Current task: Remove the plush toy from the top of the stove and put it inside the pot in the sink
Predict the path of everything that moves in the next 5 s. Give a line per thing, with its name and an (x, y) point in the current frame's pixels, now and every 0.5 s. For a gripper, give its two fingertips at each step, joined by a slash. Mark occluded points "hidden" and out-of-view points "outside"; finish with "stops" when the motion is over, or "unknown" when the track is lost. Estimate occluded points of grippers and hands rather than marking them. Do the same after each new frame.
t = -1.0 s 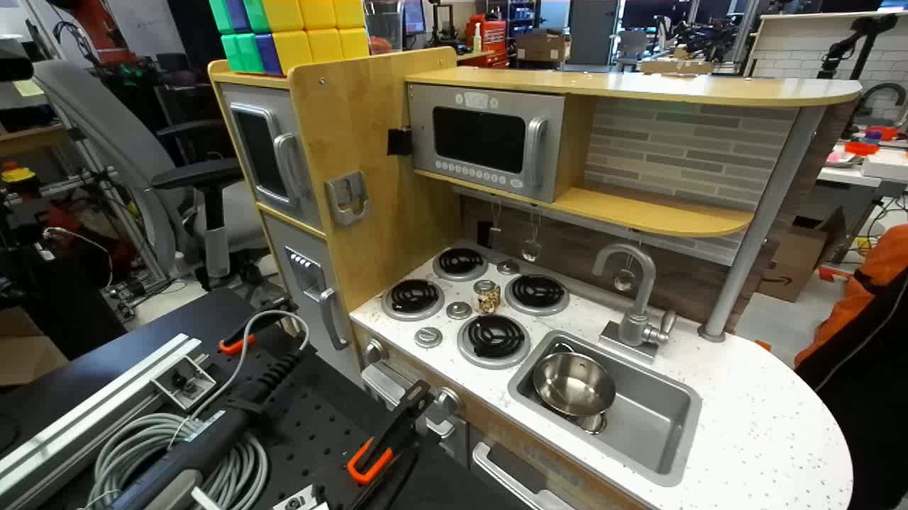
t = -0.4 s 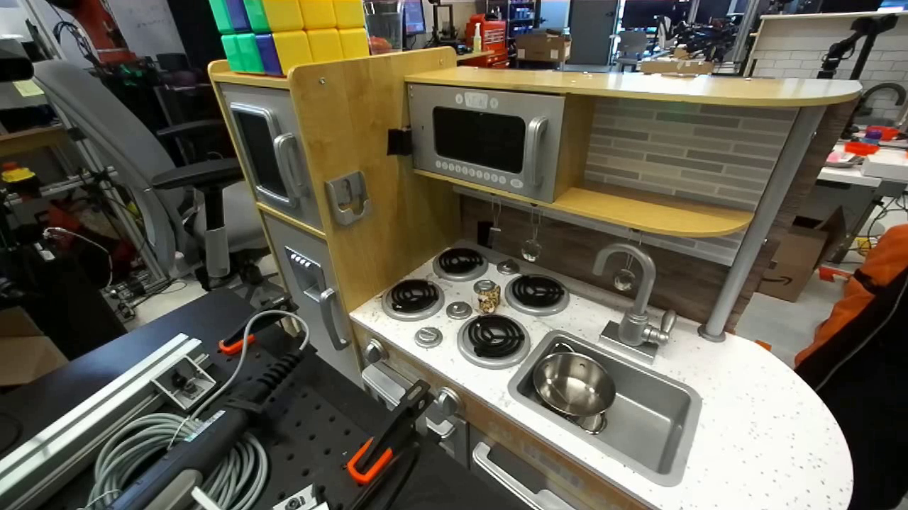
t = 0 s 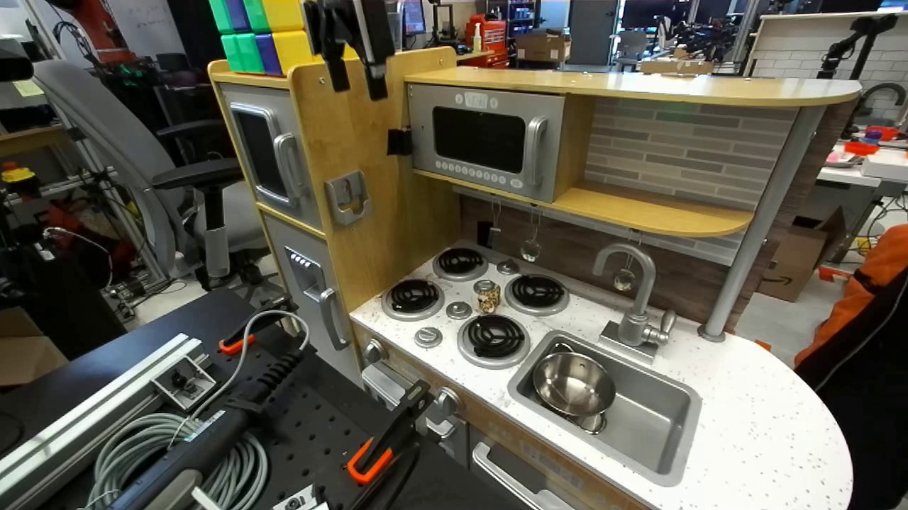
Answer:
small spotted plush toy: (488, 299) (488, 299) (488, 299) (488, 299) (488, 299) (488, 299) (488, 299) (488, 299) (488, 294) (487, 285) (515, 329)
gripper: (379, 98)/(345, 91) (440, 186)/(413, 180) (473, 202)/(447, 197) (468, 214)/(444, 204) (486, 268)/(461, 253) (498, 290)/(472, 278) (499, 295)/(476, 281) (503, 304)/(482, 290) (498, 301)/(491, 294) (496, 288)/(489, 282) (530, 330)/(529, 327)

